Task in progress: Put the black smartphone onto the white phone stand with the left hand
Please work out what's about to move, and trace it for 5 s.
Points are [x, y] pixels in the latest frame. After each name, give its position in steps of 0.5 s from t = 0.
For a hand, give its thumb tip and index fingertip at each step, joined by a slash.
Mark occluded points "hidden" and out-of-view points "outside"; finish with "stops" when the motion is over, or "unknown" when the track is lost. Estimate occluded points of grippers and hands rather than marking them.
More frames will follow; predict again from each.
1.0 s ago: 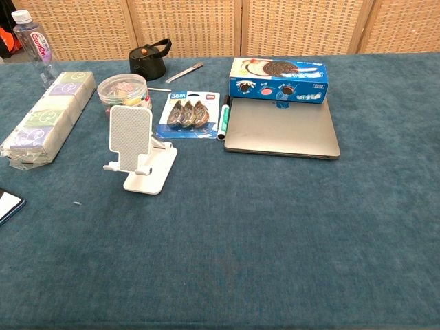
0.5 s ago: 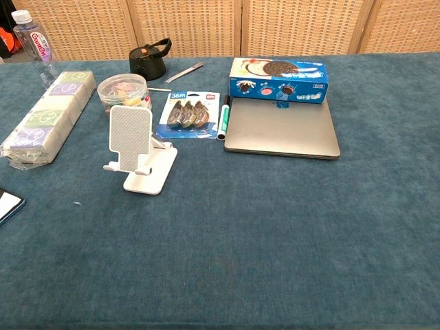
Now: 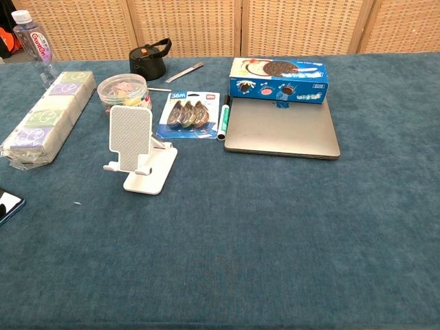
black smartphone: [4, 208] [4, 208] [4, 209] [2, 214] [1, 202] [2, 149] [27, 77] [96, 74] [116, 87] [126, 100] [132, 109]
left robot hand: outside outside [0, 217]/[9, 181] [0, 217]/[5, 199] outside outside [22, 101]/[52, 68] [93, 106]/[128, 97] [113, 113]/[148, 115] [121, 125]/[157, 130] [126, 133]/[162, 140]

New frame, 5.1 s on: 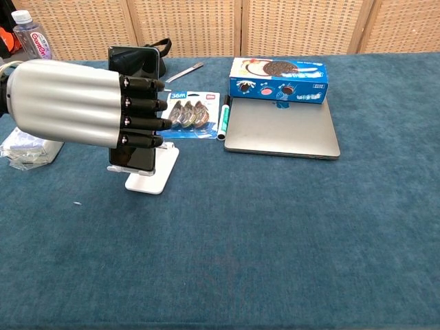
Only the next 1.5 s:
black smartphone: [133, 111] [131, 118] stops
left robot hand: [127, 134]/[163, 142] [124, 140]/[160, 148] [104, 136]/[184, 148] [58, 65]/[88, 0]

